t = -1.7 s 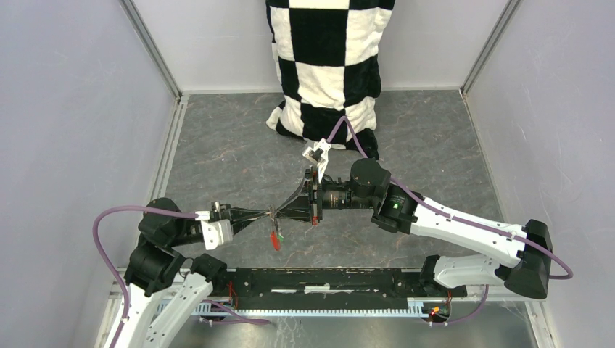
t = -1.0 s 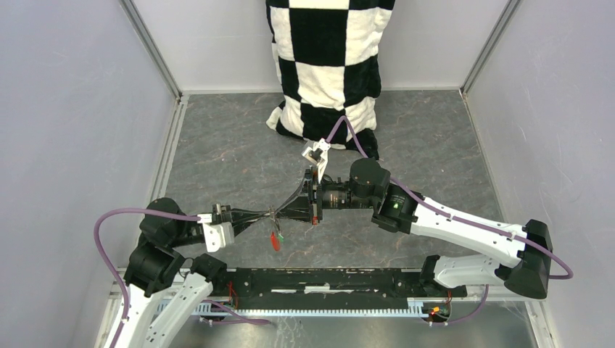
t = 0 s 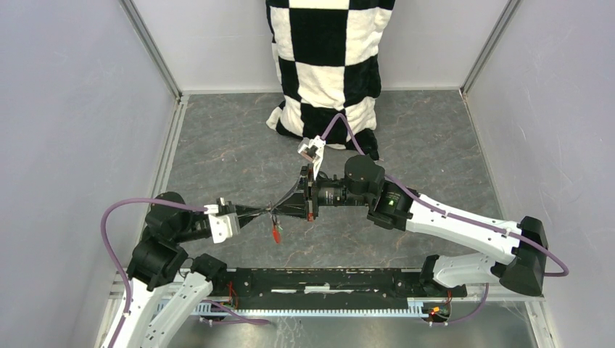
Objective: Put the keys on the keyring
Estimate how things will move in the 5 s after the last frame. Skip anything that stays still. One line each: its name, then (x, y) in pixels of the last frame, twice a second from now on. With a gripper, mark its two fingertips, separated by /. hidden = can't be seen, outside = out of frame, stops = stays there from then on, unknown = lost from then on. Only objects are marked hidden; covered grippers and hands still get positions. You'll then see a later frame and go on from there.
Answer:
metal keyring with red grip: (276, 226) (275, 224) (274, 224) (276, 218) (272, 209) (268, 205) (268, 209) (268, 211) stops
key with black tag: (274, 218) (273, 216) (269, 213) (267, 206) (265, 199) (264, 196) (264, 199) (262, 200) (262, 199) (263, 199) (265, 204)
key with green tag: (280, 228) (280, 226) (281, 231) (283, 223) (283, 215) (284, 213) (287, 220) (287, 223) (288, 222) (288, 223) (289, 228)
robot's left gripper: (270, 209)/(270, 209) (271, 206)/(271, 206) (270, 204)/(270, 204) (271, 197)/(271, 197) (269, 180)/(269, 180) (269, 179)/(269, 179) (269, 182)/(269, 182) (268, 184)/(268, 184) (268, 183)/(268, 183) (268, 183)/(268, 183) (272, 190)/(272, 190)
robot's right gripper: (271, 210)/(271, 210) (267, 209)/(267, 209) (262, 211)/(262, 211) (257, 204)/(257, 204) (251, 189)/(251, 189) (247, 187)/(249, 185) (246, 192)/(249, 189) (248, 192)/(250, 189) (250, 190)/(254, 185) (263, 181)/(270, 167) (276, 196)/(274, 176)

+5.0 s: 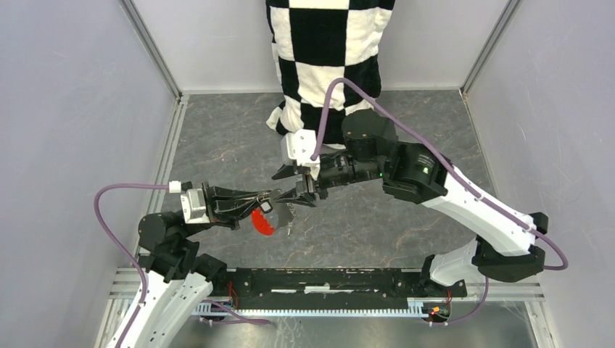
metal keyring with red grip: (272, 214) (274, 217) (276, 218) (277, 220) (280, 221) (284, 211) (291, 201) (276, 202) (279, 205) (284, 207) (284, 211)
key with black tag: (265, 205) (267, 207) (268, 209) (269, 208) (272, 207) (280, 199) (288, 190) (280, 193) (280, 196) (282, 203) (283, 208)
key with green tag: (289, 229) (292, 227) (293, 225) (294, 229) (297, 234) (294, 216) (299, 202) (285, 211) (295, 212) (289, 212) (289, 214)
robot's left gripper: (272, 191)/(272, 191) (273, 193)/(273, 193) (272, 193)/(272, 193) (272, 194)/(272, 194) (273, 196)/(273, 196) (261, 170)/(275, 196) (262, 174)/(275, 199) (274, 181)/(283, 202) (279, 187)/(280, 188) (270, 183)/(273, 187) (267, 189)/(273, 198)
robot's right gripper: (274, 198)/(272, 178) (264, 193)/(263, 191) (267, 195)/(266, 188) (267, 195)/(265, 187) (265, 194)/(265, 194) (275, 186)/(275, 186) (284, 176)/(284, 176) (279, 181)/(279, 181) (275, 183)/(275, 183) (280, 191)/(280, 191) (283, 197)/(283, 197)

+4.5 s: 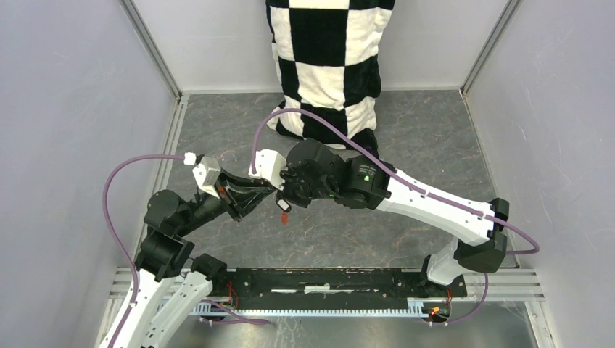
metal keyring with red grip: (284, 208) (284, 211) (284, 218) (283, 219) (284, 220) (284, 224) (283, 228) (283, 228) (284, 229) stops
key with black tag: (283, 204) (283, 208) (283, 212) (281, 214) (279, 215) stops
key with green tag: (288, 212) (289, 215) (290, 222) (291, 226) (290, 226) (288, 228) (288, 229) (288, 229) (289, 227) (292, 226) (293, 233)
robot's left gripper: (269, 182)/(272, 186) (266, 189)/(273, 199) (271, 193)/(276, 201) (274, 198)/(277, 202) (274, 196)/(275, 198) (273, 195)/(278, 207) (261, 184)/(271, 211) (276, 194)/(279, 212) (277, 209)/(278, 213) (277, 207)/(277, 217) (271, 201)/(273, 221)
robot's right gripper: (281, 193)/(281, 193) (282, 197)/(282, 197) (281, 200)/(281, 200) (278, 201)/(278, 201) (280, 202)/(280, 202) (279, 210)/(279, 210) stops

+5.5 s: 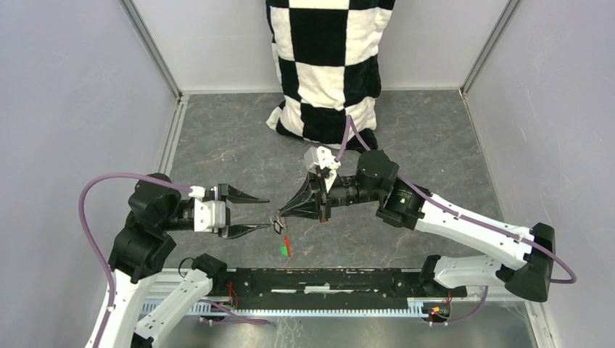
key with green tag: (283, 249) (290, 238) stops
robot's left gripper: (270, 202)/(271, 223) (277, 207)/(277, 213) (277, 211)/(277, 211) (276, 213)/(276, 213) (275, 214)/(275, 214) (275, 212)/(275, 212) (274, 212)/(274, 212) (274, 207)/(274, 217) (274, 201)/(275, 216) (276, 197)/(276, 211) (276, 202)/(276, 209)
robot's right gripper: (279, 212)/(279, 212) (279, 211)/(279, 211) (277, 210)/(277, 210) (279, 214)/(279, 202) (278, 205)/(277, 187) (276, 211)/(275, 200) (275, 212)/(275, 205) (279, 213)/(279, 213) (284, 209)/(284, 209) (285, 213)/(285, 213) (280, 207)/(280, 207)

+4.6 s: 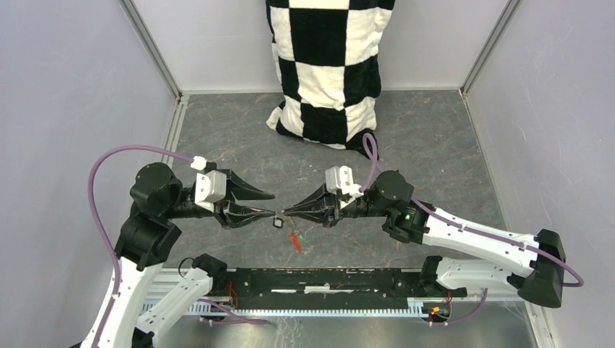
metal keyring with red grip: (292, 233) (287, 230) (282, 227) (295, 230) (288, 229) (281, 232) (279, 234) (279, 234) (279, 233) (280, 228) (291, 225)
key with green tag: (292, 236) (285, 237) (277, 235) (295, 235) (286, 234) (278, 242) (285, 240) (280, 245) (276, 248) (286, 231) (295, 231)
robot's left gripper: (275, 198)/(276, 211) (276, 204)/(276, 207) (276, 205)/(276, 206) (276, 205)/(276, 207) (271, 200)/(271, 217) (276, 206)/(276, 211) (274, 213)/(274, 213) (274, 211)/(274, 211) (273, 212)/(273, 212) (274, 212)/(274, 212) (274, 204)/(274, 219)
robot's right gripper: (284, 211)/(284, 211) (280, 207)/(280, 207) (280, 206)/(280, 206) (283, 205)/(283, 205) (279, 209)/(279, 209) (276, 210)/(276, 210) (275, 209)/(274, 194) (277, 216)/(276, 203) (277, 216)/(276, 205) (272, 209)/(272, 209) (275, 204)/(275, 204)

